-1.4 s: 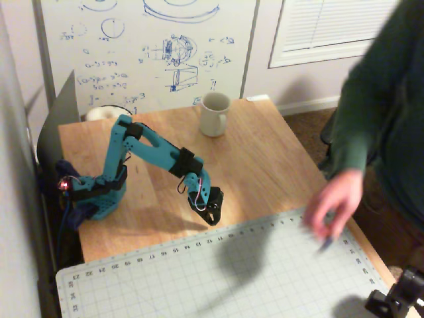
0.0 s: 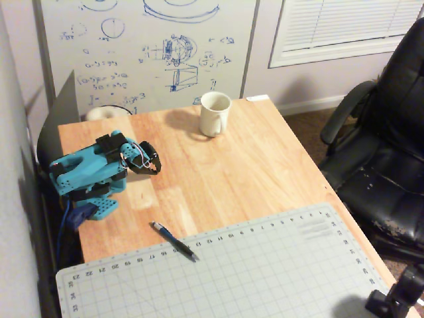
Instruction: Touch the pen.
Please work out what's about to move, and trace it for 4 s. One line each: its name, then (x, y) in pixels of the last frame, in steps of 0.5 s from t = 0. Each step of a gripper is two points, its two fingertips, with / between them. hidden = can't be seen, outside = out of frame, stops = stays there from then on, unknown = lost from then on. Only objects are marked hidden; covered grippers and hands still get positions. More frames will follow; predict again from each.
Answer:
robot gripper: (156, 174)/(159, 172) (156, 174)/(158, 172) (156, 174)/(159, 172) (167, 172)/(170, 169) (183, 197)/(186, 195) (182, 223)/(187, 222) (172, 244)/(179, 244) (172, 250)/(180, 249) (181, 247)/(188, 246)

